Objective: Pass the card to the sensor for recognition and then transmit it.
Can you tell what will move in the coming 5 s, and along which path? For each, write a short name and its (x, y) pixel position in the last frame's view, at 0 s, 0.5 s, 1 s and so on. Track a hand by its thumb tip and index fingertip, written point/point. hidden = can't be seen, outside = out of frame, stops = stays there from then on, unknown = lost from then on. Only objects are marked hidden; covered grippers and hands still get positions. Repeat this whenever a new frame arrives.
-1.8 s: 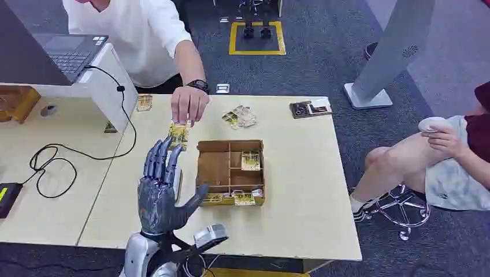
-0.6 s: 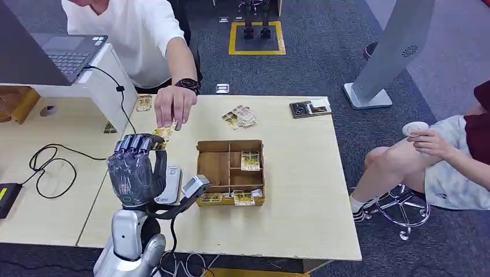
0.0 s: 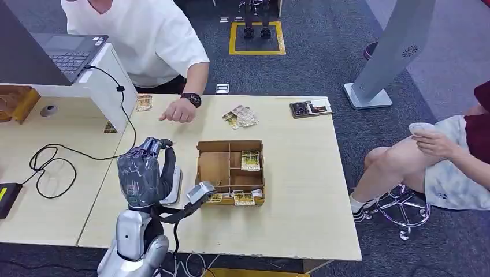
yellow picture card: (164, 143) (178, 145) (185, 153) (190, 160) (183, 163) (176, 170) (169, 174) (159, 172) (141, 169) (121, 165) (110, 153)
light grey card reader: (166, 184) (166, 184) (166, 184) (166, 184) (166, 184) (164, 185) (158, 185) (148, 185) (138, 184) (139, 184) (153, 181)
white oval handheld device: (423, 129) (433, 129) (420, 137) (409, 145) (399, 152) (392, 159) (387, 166) (384, 171) (385, 177) (389, 178) (402, 159)
robot hand: (169, 148)/(168, 142) (171, 148)/(167, 142) (178, 155)/(175, 149) (183, 162)/(180, 155) (178, 165)/(174, 158) (173, 171)/(168, 164) (166, 174)/(160, 167) (156, 172)/(149, 166) (140, 170)/(134, 163) (119, 167)/(115, 160) (107, 156)/(103, 150)
human hand on the left: (160, 119)/(168, 120) (170, 120)/(174, 122) (170, 120)/(174, 122) (170, 120)/(174, 122) (170, 119)/(174, 121) (169, 119)/(173, 121) (169, 120)/(173, 121) (169, 121)/(173, 122) (144, 135)/(145, 143) (128, 149)/(134, 164) (137, 147)/(147, 163)
human hand on the right: (416, 132)/(413, 138) (436, 123)/(420, 131) (422, 132)/(408, 140) (409, 140)/(397, 149) (404, 149)/(390, 158) (399, 156)/(384, 165) (389, 161)/(380, 172) (384, 165)/(377, 178) (383, 170)/(377, 184) (387, 172)/(381, 185) (400, 158)/(394, 166)

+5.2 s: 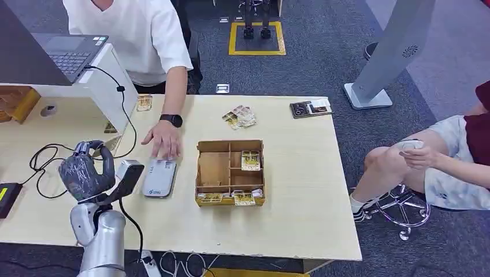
yellow picture card: (107, 146) (124, 141) (141, 136) (155, 129) (155, 114) (145, 104) (145, 104) hidden hidden hidden hidden
white oval handheld device: (410, 146) (404, 139) (397, 132) (393, 127) (406, 127) (438, 126) (450, 129) (446, 134) (432, 130) (425, 133) (421, 137)
robot hand: (104, 148)/(100, 143) (121, 145)/(117, 138) (138, 141)/(135, 134) (155, 141)/(149, 127) (172, 154)/(151, 115) (183, 160)/(160, 121) (192, 177)/(163, 139) (208, 199)/(191, 163) (226, 218)/(227, 183) (224, 215)/(229, 180) (216, 214)/(220, 178)
human hand on the left: (142, 143)/(153, 158) (146, 137)/(154, 149) (149, 131)/(155, 140) (155, 124)/(157, 130) (160, 113)/(160, 119) (137, 105)/(140, 111) (138, 101)/(141, 109) (136, 98)/(139, 108) (137, 93)/(142, 103) (139, 93)/(146, 104) (133, 101)/(141, 112)
human hand on the right: (407, 150)/(400, 154) (402, 143)/(395, 148) (396, 135)/(389, 141) (392, 129)/(385, 136) (402, 129)/(395, 136) (431, 126)/(424, 134) (444, 128)/(437, 136) (437, 130)/(432, 138) (425, 130)/(421, 138) (418, 133)/(416, 142) (416, 137)/(414, 145)

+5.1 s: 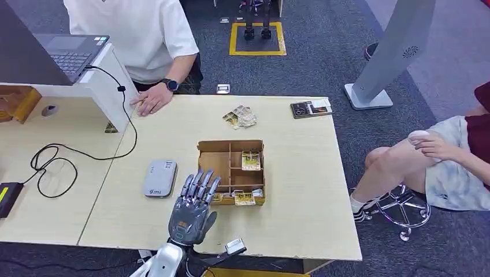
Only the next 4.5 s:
yellow picture card: (212, 197) (212, 197) (211, 198) (216, 195) (224, 183) (209, 160) (193, 145) (182, 134) (161, 117) (143, 106)
white oval handheld device: (420, 138) (419, 139) (421, 138) (429, 130) (430, 120) (403, 121) (387, 126) (392, 125) (410, 123) (425, 122)
robot hand: (214, 213)/(218, 178) (211, 207)/(213, 190) (208, 203)/(210, 197) (212, 199)/(214, 193) (215, 186)/(216, 180) (198, 163)/(198, 157) (187, 148)/(185, 140) (186, 151)/(177, 129) (192, 157)/(175, 122) (197, 160)/(175, 120)
human hand on the left: (131, 103)/(139, 114) (134, 103)/(139, 114) (137, 101)/(139, 112) (147, 87)/(147, 100) (171, 69)/(165, 86) (189, 103)/(180, 119) (198, 134)/(193, 142) (184, 126)/(182, 136) (162, 111)/(163, 117) (146, 100)/(151, 104)
human hand on the right: (416, 138)/(414, 146) (415, 140)/(414, 149) (416, 140)/(415, 148) (423, 132)/(419, 138) (424, 121)/(418, 128) (397, 124)/(394, 130) (382, 128)/(379, 134) (387, 127)/(383, 133) (404, 125)/(400, 131) (418, 124)/(413, 130)

